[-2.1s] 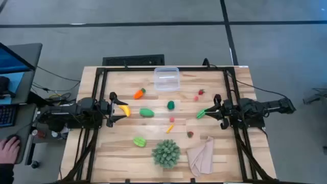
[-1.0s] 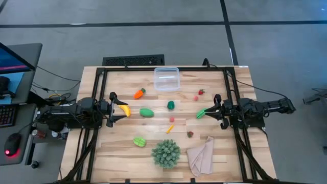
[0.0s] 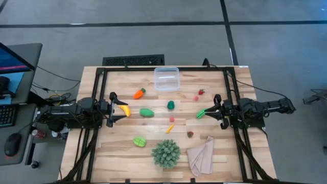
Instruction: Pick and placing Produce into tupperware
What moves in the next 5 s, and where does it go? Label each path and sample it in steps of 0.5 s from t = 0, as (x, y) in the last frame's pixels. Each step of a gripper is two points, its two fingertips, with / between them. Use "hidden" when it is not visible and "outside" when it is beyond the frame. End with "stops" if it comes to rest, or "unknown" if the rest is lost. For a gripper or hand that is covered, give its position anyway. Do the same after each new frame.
robot's left gripper: (128, 105)/(127, 116) (129, 105)/(127, 116) (129, 104)/(127, 111) (127, 97)/(126, 99) (124, 92)/(125, 93) (123, 90)/(124, 91) (125, 92)/(125, 95) (129, 100)/(130, 105) (129, 101)/(130, 104) (129, 99)/(129, 102) (127, 96)/(128, 98)
robot's right gripper: (205, 113)/(204, 111) (205, 113)/(204, 111) (205, 113)/(204, 111) (208, 109)/(207, 108) (209, 104)/(208, 103) (208, 97)/(208, 97) (206, 98)/(206, 98) (205, 99)/(205, 99) (205, 98)/(205, 98) (206, 100)/(205, 99) (216, 94)/(216, 90)

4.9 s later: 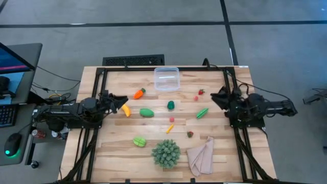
robot's right gripper: (211, 97)/(211, 94) (237, 80)/(237, 76) (214, 92)/(213, 89) (201, 109)/(201, 106) (204, 103)/(204, 100) (204, 113)/(203, 108) (204, 116)/(201, 108) (202, 118)/(200, 111) stops

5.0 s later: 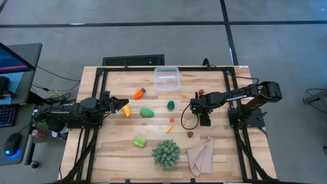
slim green toy cucumber: (202, 113) (202, 113) (202, 113) (199, 112) (194, 110) (187, 96) (179, 87) (172, 81) (172, 76) (169, 78) (164, 80)
robot's right gripper: (201, 117)/(201, 111) (201, 116)/(201, 112) (201, 117)/(201, 113) (201, 120)/(201, 116) (194, 113)/(194, 109) (186, 97)/(187, 93) (178, 88)/(179, 85) (170, 81)/(172, 79) (170, 76)/(172, 74) stops

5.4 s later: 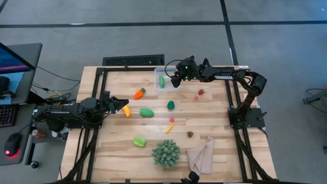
robot's left gripper: (129, 100)/(129, 102) (129, 100)/(129, 102) (129, 100)/(129, 102) (129, 99)/(129, 102) (130, 108)/(130, 112) (136, 103)/(136, 110) (144, 106)/(145, 113) (148, 107)/(148, 115) (148, 103)/(148, 112) (149, 103)/(150, 112) (147, 110)/(146, 119)
robot's right gripper: (171, 77)/(174, 74) (171, 81)/(174, 78) (177, 86)/(179, 81) (187, 104)/(188, 99) (188, 110)/(189, 105) (187, 110)/(189, 105) (188, 114)/(189, 110) stops

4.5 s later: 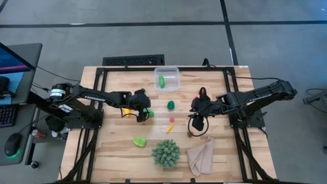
plump green toy gourd: (147, 112) (147, 112) (147, 112) (147, 113) (148, 113) (152, 105) (155, 94) (157, 83) (163, 80) (169, 76) (171, 74)
robot's left gripper: (149, 103)/(150, 112) (147, 110)/(146, 119) (148, 111)/(148, 119) (148, 111)/(148, 118) (148, 111)/(149, 118) (153, 105)/(154, 112) (156, 91)/(158, 98) (157, 80)/(160, 87) (162, 78)/(165, 84) (170, 74)/(173, 79) (172, 75)/(175, 80)

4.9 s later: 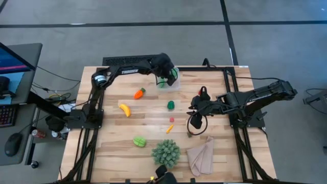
plump green toy gourd: (171, 74) (171, 75) (170, 77) (168, 81) stops
robot's left gripper: (172, 75)/(175, 79) (171, 75)/(175, 79) (171, 74)/(175, 79) (171, 75)/(175, 81) (168, 77)/(171, 83) (155, 85)/(158, 90) (151, 87)/(153, 93) (146, 81)/(147, 89) (128, 76)/(131, 86) (117, 89)/(122, 95) (123, 90)/(127, 95)
robot's right gripper: (187, 113)/(189, 109) (187, 114)/(189, 111) (187, 114)/(189, 111) (187, 114)/(189, 111) (196, 113)/(198, 109) (211, 98)/(214, 95) (216, 95)/(219, 92) (215, 100)/(219, 98) (213, 98)/(217, 96) (214, 99)/(216, 98) (217, 96)/(218, 96)

